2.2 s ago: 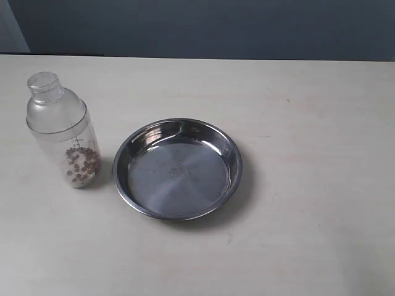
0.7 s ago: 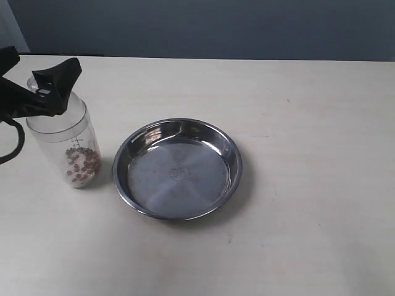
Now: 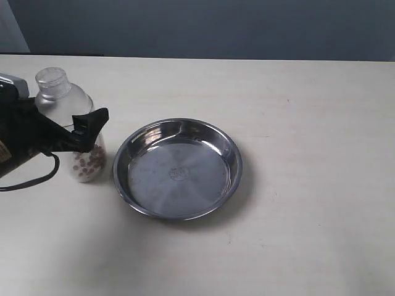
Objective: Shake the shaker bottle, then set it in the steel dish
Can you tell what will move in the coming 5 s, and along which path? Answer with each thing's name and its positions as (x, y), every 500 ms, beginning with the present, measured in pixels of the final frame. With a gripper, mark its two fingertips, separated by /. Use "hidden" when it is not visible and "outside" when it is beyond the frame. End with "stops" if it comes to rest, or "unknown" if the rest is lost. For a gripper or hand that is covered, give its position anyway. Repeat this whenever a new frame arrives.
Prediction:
clear plastic shaker bottle: (71, 123) (73, 121) (70, 119) (67, 117) (77, 96) (127, 20) (138, 62) (150, 105) (158, 121) (160, 98) (162, 74)
robot's left gripper: (59, 95)/(107, 108) (64, 107)/(110, 120) (62, 109)/(102, 117) (66, 109)/(106, 117) (56, 98)/(97, 101) outside (140, 44)/(187, 54) (145, 63)/(190, 78) (163, 39)/(210, 55) (168, 104)/(209, 123) (160, 52)/(207, 70)

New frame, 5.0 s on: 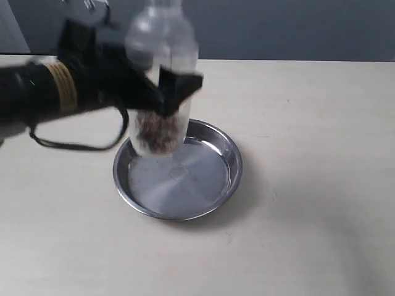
clear plastic shaker bottle: (162, 74) (166, 95) (170, 93) (170, 39) (167, 72) (162, 128) (167, 120) (174, 101) (176, 70) (169, 75) (161, 104)
robot's left gripper: (160, 52)/(207, 70) (165, 77)/(208, 97) (176, 61)/(221, 81) (164, 52)/(211, 75) (166, 3)/(219, 22) (162, 103)/(204, 124) (164, 65)/(210, 86) (177, 7)/(230, 28) (173, 29)/(223, 50) (166, 88)/(210, 111) (164, 81)/(208, 103)

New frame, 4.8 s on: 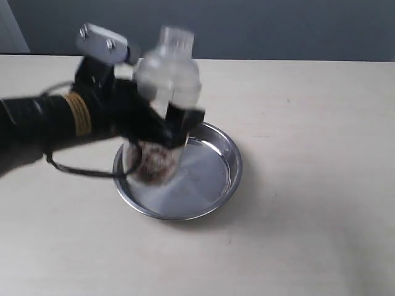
clear plastic shaker bottle: (164, 106) (157, 102) (164, 72) (168, 64) (171, 66) (169, 92) (166, 57) (166, 73) (172, 80) (173, 70) (168, 65)
robot's left gripper: (164, 84)/(209, 106) (157, 98)/(199, 117) (170, 41)/(217, 61) (172, 52)/(219, 71) (165, 99)/(207, 120) (172, 41)/(220, 58) (172, 66)/(217, 86) (168, 91)/(211, 109) (174, 53)/(222, 76) (175, 29)/(225, 53) (164, 102)/(207, 123)

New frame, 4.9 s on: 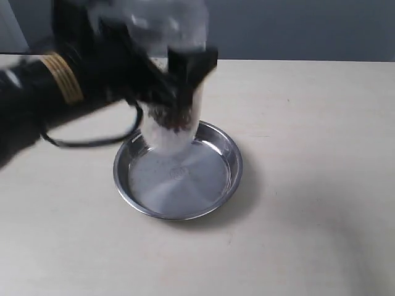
clear plastic shaker bottle: (169, 58) (165, 91) (166, 31) (148, 83) (163, 79) (164, 38) (163, 75) (162, 86) (161, 37) (160, 38) (168, 104)
robot's left gripper: (169, 47)/(218, 67) (164, 67)/(210, 87) outside/(217, 5) (165, 49)/(211, 63) outside/(214, 12) (170, 30)/(219, 44) (165, 69)/(210, 86) (158, 5)/(210, 23) (167, 82)/(210, 101) (164, 2)/(217, 20) (165, 26)/(216, 47)

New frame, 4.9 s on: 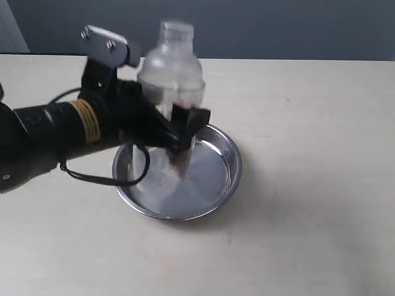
clear plastic shaker bottle: (168, 108) (171, 91) (172, 85) (164, 107) (160, 100) (166, 76) (180, 95) (188, 106) (181, 125) (183, 125) (185, 126)
robot's left gripper: (169, 83)/(213, 101) (173, 42)/(222, 61) (171, 68)/(217, 83) (159, 20)/(209, 39) (162, 64)/(208, 78) (161, 88)/(205, 104) (182, 95)/(221, 118) (187, 88)/(225, 111) (177, 108)/(214, 125) (175, 106)/(212, 122) (182, 109)/(218, 128)

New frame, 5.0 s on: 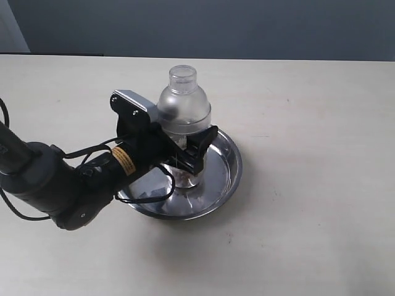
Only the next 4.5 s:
robot's left gripper: (182, 109)/(218, 128) (180, 109)/(222, 135) (175, 66)/(224, 94) (122, 37)/(123, 38) (1, 35)/(2, 36) outside outside outside outside outside

